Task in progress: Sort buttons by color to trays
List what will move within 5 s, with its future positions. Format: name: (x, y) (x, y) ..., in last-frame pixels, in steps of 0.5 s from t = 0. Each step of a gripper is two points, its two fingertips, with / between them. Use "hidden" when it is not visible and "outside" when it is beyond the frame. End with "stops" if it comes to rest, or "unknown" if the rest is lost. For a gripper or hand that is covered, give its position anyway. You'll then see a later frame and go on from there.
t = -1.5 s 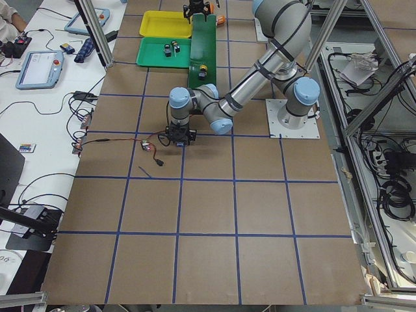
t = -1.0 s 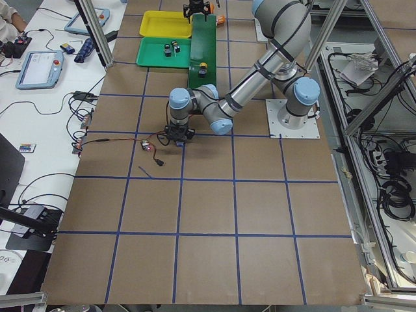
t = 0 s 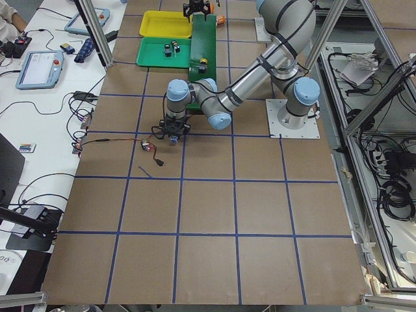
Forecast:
yellow push button: (174, 138) (172, 127) (171, 116) (169, 105) (174, 99) (179, 94) (186, 95) (194, 97) (197, 96) (198, 92) (198, 89)
robot's left gripper: (179, 138)/(170, 137) (176, 131)/(168, 130) (174, 118)/(166, 116) (173, 108)/(166, 104) (175, 99)/(168, 96) (185, 96)/(178, 93) (196, 98)/(189, 95) (201, 100)/(194, 98) (203, 99)/(189, 95) (197, 94)/(180, 88) (193, 91)/(176, 85)
robot's right gripper: (189, 23)/(204, 21) (190, 23)/(204, 22) (191, 25)/(205, 24) (193, 28)/(208, 27) (193, 30)/(208, 29) (193, 30)/(208, 29) (193, 30)/(208, 29) (195, 32)/(209, 31) (193, 35)/(208, 35) (192, 39)/(207, 39) (194, 43)/(209, 43)

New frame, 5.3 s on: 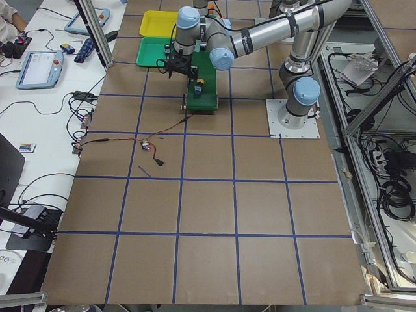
yellow push button: (199, 86) (199, 84) (199, 82) (199, 80) (199, 78) (200, 75) (200, 72) (200, 70) (200, 68) (200, 66) (200, 64)
robot's left gripper: (189, 85)/(171, 79) (186, 77)/(167, 72) (188, 70)/(169, 65) (192, 67)/(174, 62) (193, 65)/(175, 60) (194, 64)/(175, 58) (193, 64)/(176, 55) (192, 64)/(179, 52) (192, 63)/(182, 50) (190, 64)/(184, 51) (188, 65)/(186, 51)
robot's right gripper: (195, 45)/(209, 44) (196, 44)/(203, 44) (187, 31)/(194, 32) (174, 14)/(181, 15) (170, 15)/(178, 15) (170, 11)/(184, 11) (185, 7)/(199, 7) (191, 11)/(205, 9) (192, 9)/(206, 7) (192, 8)/(207, 6) (193, 5)/(207, 4)

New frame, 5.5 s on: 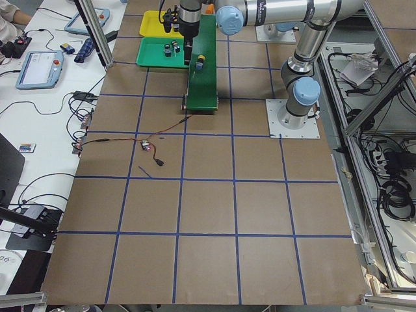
yellow push button: (200, 62) (200, 60) (200, 58) (200, 56) (200, 54) (200, 52) (201, 50) (201, 48) (201, 47) (201, 45) (201, 43)
robot's left gripper: (187, 65)/(187, 52) (186, 63)/(187, 50) (189, 57)/(191, 44) (190, 54)/(192, 42) (191, 56)/(193, 44) stops
robot's right gripper: (194, 6)/(208, 5) (195, 8)/(209, 6) (195, 9)/(210, 8) (198, 17)/(213, 15) (194, 20)/(209, 20) (193, 21)/(207, 22) (195, 26)/(209, 27) (195, 29)/(210, 29) (195, 36)/(209, 36) (196, 40)/(210, 40) (194, 43)/(209, 43)

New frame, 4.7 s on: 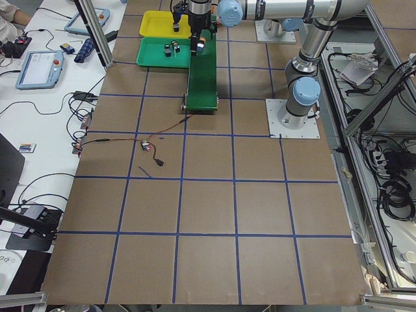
yellow push button: (201, 44) (201, 42) (194, 36) (182, 27) (169, 18) (165, 19) (166, 25) stops
robot's left gripper: (194, 56)/(196, 44) (193, 57)/(196, 44) (193, 57)/(196, 44) (193, 57)/(196, 45) (193, 57)/(196, 44) (193, 56)/(196, 44) (194, 54)/(196, 42) (194, 52)/(197, 40) (194, 49)/(198, 37) stops
robot's right gripper: (196, 41)/(210, 41) (194, 44)/(208, 43) (196, 42)/(202, 42) (183, 23)/(190, 23) (165, 16)/(171, 17) (159, 17)/(166, 18) (162, 6)/(175, 7) outside outside outside outside

